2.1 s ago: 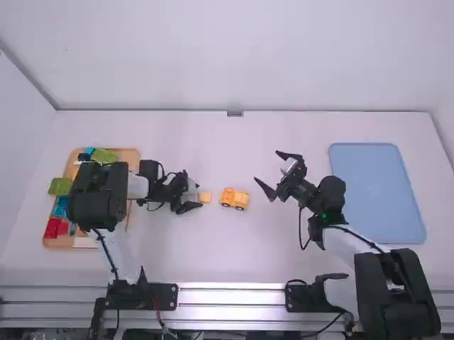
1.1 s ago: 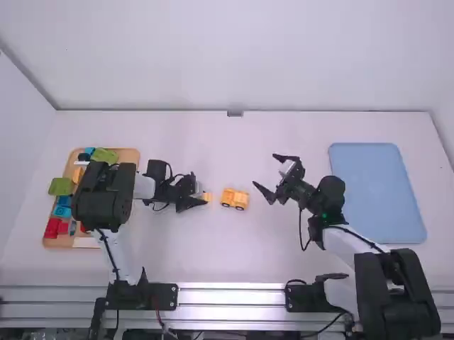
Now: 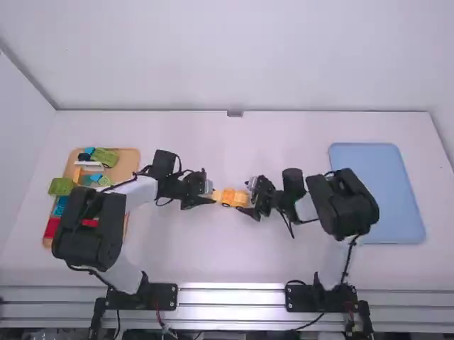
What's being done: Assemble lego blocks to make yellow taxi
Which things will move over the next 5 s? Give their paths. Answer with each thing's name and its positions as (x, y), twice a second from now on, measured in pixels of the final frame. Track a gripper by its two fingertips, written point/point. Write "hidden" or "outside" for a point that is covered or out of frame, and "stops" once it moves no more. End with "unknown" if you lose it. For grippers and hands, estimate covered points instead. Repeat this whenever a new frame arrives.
small yellow brick: (214, 195) (214, 195) (216, 197) (225, 201) stops
robot's left gripper: (215, 192)/(215, 201) (215, 192)/(215, 200) (217, 194)/(217, 202) (226, 197)/(226, 206) stops
robot's right gripper: (238, 208)/(245, 183) (232, 206)/(237, 184) (234, 208)/(235, 194) (237, 213)/(237, 199) (232, 211)/(231, 197) stops

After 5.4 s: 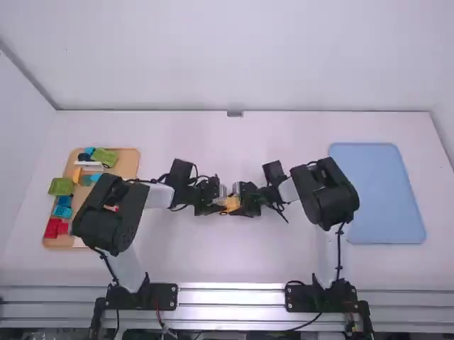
robot's left gripper: (226, 196)/(227, 209) (226, 199)/(226, 206) (227, 196)/(227, 207) (226, 194)/(227, 209) (225, 188)/(226, 201) (224, 194)/(224, 198) (224, 199)/(224, 199) (224, 204)/(224, 204) (225, 204)/(225, 204) (226, 205)/(226, 205) (225, 199)/(226, 215)

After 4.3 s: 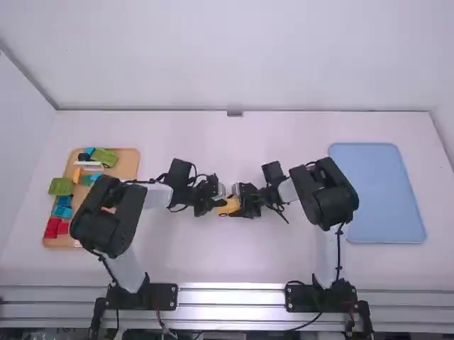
small yellow brick: (223, 204) (225, 201) (227, 197) (229, 194) stops
yellow wheeled car base: (231, 206) (232, 203) (234, 200) (236, 198) stops
robot's left gripper: (227, 204)/(227, 204) (227, 204)/(227, 207) (212, 173)/(217, 197) (201, 173)/(208, 200) (200, 172)/(208, 200) (182, 161)/(202, 179) (130, 167)/(163, 166) (65, 210)/(97, 186) (15, 221)/(41, 187) outside/(21, 163) (37, 153)/(71, 145)
robot's right gripper: (229, 213)/(228, 199) (229, 213)/(228, 199) (231, 208)/(230, 194) (236, 206)/(237, 189) (245, 212)/(249, 188) (254, 196)/(261, 169) (250, 195)/(257, 167) (249, 190)/(256, 162) (248, 186)/(256, 158) (251, 182)/(260, 155) (251, 179)/(263, 153)

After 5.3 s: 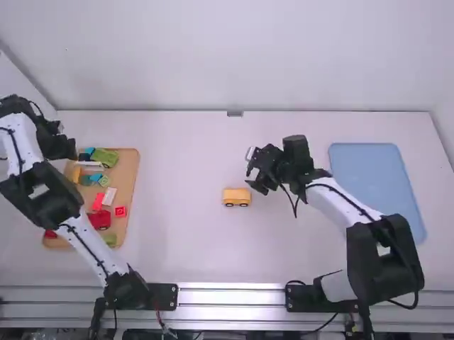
yellow roof block: (77, 175) (77, 175) (77, 175) (77, 175) (77, 175) (78, 175) hidden hidden hidden (86, 150) (119, 145)
dark teal brick: (86, 181) (86, 181) (86, 181) (86, 181) (86, 181) (87, 181) (88, 181) (88, 181) (93, 180) stops
robot's left gripper: (47, 162)/(75, 159) (60, 175)/(75, 173) (68, 177)/(80, 176) (66, 180)/(75, 179) (69, 177)/(78, 177) (72, 180)/(80, 180) (73, 182)/(83, 182) (76, 181)/(83, 180) (78, 182)/(84, 181) (74, 146)/(80, 147) (131, 138)/(136, 143)
robot's right gripper: (246, 180)/(257, 153) (246, 179)/(256, 152) (245, 179)/(256, 152) (245, 179)/(257, 152) (245, 179)/(257, 152) (245, 179)/(257, 153) (245, 178)/(257, 153) (245, 178)/(257, 153) (245, 178)/(257, 153) (237, 170)/(251, 144) (229, 155)/(247, 130)

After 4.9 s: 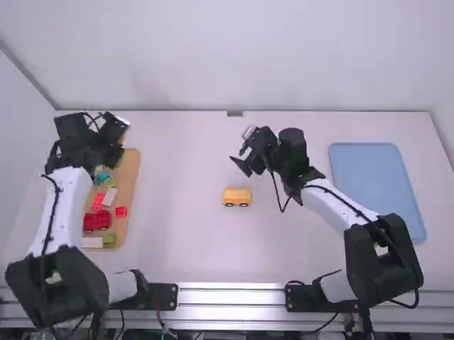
yellow roof block: (119, 145) hidden hidden hidden hidden hidden hidden hidden hidden (235, 162) (237, 161)
robot's left gripper: (111, 141)/(117, 144) (183, 142)/(187, 148) (208, 147)/(211, 152) (215, 150)/(218, 156) (220, 152)/(222, 158) (220, 152)/(222, 158) (220, 152)/(222, 158) (217, 142)/(225, 168) (217, 137)/(227, 166) (222, 140)/(228, 172) (227, 147)/(232, 176)
robot's right gripper: (231, 156)/(249, 132) (230, 149)/(243, 130) (224, 155)/(230, 144) (223, 155)/(230, 146) (224, 155)/(230, 148) (222, 154)/(227, 149) (219, 155)/(224, 151) (221, 153)/(224, 150) (231, 156)/(234, 151) (234, 168)/(233, 160) (238, 164)/(237, 154)

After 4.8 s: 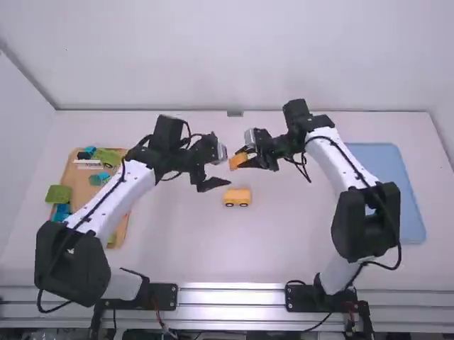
yellow roof block: (238, 161) (235, 160) (235, 159) (231, 163) (219, 171) (203, 184) (203, 194) stops
robot's left gripper: (226, 151)/(229, 181) (228, 151)/(233, 170) (231, 154)/(234, 168) (232, 157)/(234, 166) (214, 178)/(217, 185) (195, 186)/(197, 193) (200, 192)/(201, 200) (202, 191)/(202, 198) (202, 194)/(202, 201) (201, 186)/(203, 211) (201, 174)/(204, 199)
robot's right gripper: (238, 165)/(236, 156) (235, 165)/(233, 156) (236, 164)/(234, 155) (236, 165)/(234, 155) (244, 152)/(247, 122) (246, 129)/(267, 112) (252, 138)/(280, 124) (261, 149)/(289, 137) stops

